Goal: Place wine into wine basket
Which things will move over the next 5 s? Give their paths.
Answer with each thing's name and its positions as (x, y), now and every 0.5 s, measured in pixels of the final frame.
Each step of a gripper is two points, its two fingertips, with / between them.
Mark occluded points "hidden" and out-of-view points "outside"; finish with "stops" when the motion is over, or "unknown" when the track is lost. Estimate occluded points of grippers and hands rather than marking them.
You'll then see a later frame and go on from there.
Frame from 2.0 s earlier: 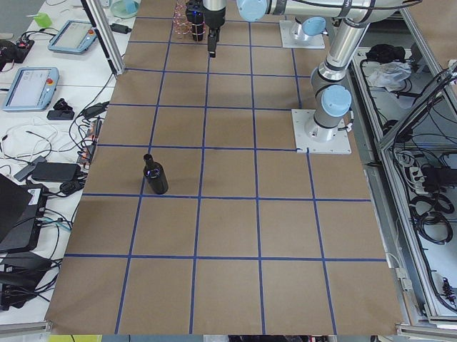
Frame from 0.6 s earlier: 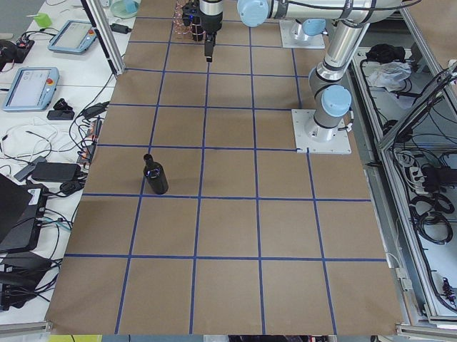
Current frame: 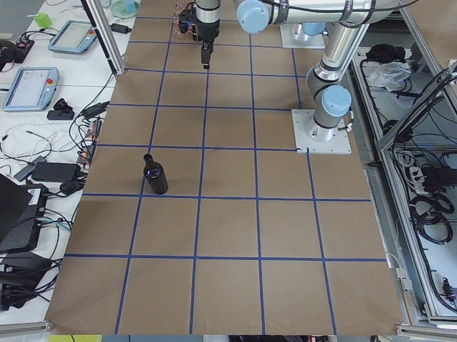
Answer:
robot's left gripper: (207, 69)/(210, 53) (205, 65)/(209, 49) (205, 65)/(208, 48) (188, 82)/(193, 65) (169, 113)/(173, 95) (161, 149)/(163, 128) (151, 164)/(152, 142) (144, 172)/(146, 151) (145, 173)/(146, 154) (146, 171)/(147, 158) (147, 171)/(148, 158)

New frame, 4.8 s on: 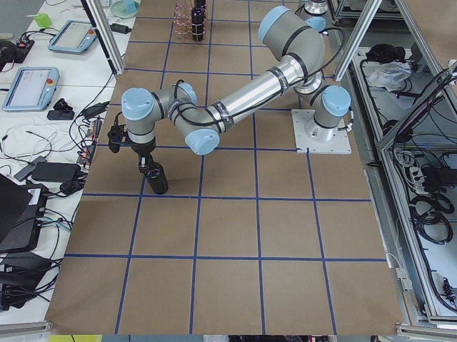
dark wine bottle: (156, 177) (156, 175) (156, 174) (160, 153) (165, 125) (174, 107) (188, 96) (203, 86) (208, 83) (211, 84) (215, 87)
robot's left gripper: (147, 172)/(147, 158) (148, 169)/(149, 162) (149, 166)/(150, 159) (148, 153)/(148, 146) (153, 118)/(153, 111) (170, 86)/(170, 81) (190, 70)/(189, 65) (202, 70)/(201, 65) (205, 71)/(204, 66) (207, 72)/(206, 67) (208, 74)/(207, 68)

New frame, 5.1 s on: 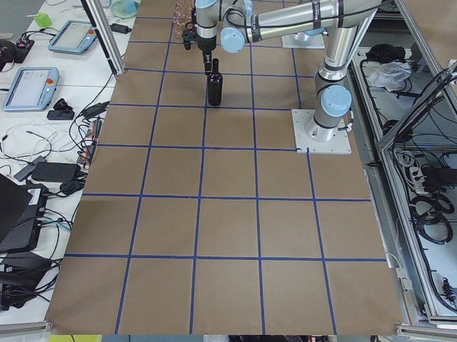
robot's left gripper: (208, 74)/(207, 67) (205, 62)/(204, 48) (193, 59)/(194, 44) (198, 76)/(199, 61) (201, 79)/(202, 64) (202, 79)/(202, 64) (202, 76)/(203, 61) (204, 73)/(205, 58) (207, 77)/(207, 62) (210, 78)/(210, 62) (211, 78)/(211, 62)
robot's right gripper: outside outside outside outside outside (205, 13)/(210, 3) (211, 40)/(216, 30) (211, 58)/(215, 47) (212, 65)/(212, 53) (213, 69)/(213, 57) (213, 72)/(213, 60)

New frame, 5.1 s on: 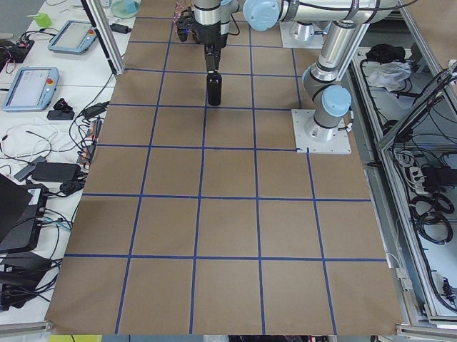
dark wine bottle: (214, 86) (214, 87) (216, 78) (222, 51) (226, 23) (228, 1) hidden hidden hidden hidden hidden
robot's left gripper: (211, 78)/(211, 62) (212, 77)/(212, 62) (212, 78)/(212, 62) (212, 75)/(212, 60) (213, 61)/(215, 46) (215, 55)/(217, 41) stops
robot's right gripper: (213, 72)/(214, 61) (213, 70)/(214, 66) (213, 62)/(213, 58) (219, 31)/(219, 27) outside outside outside outside outside outside outside

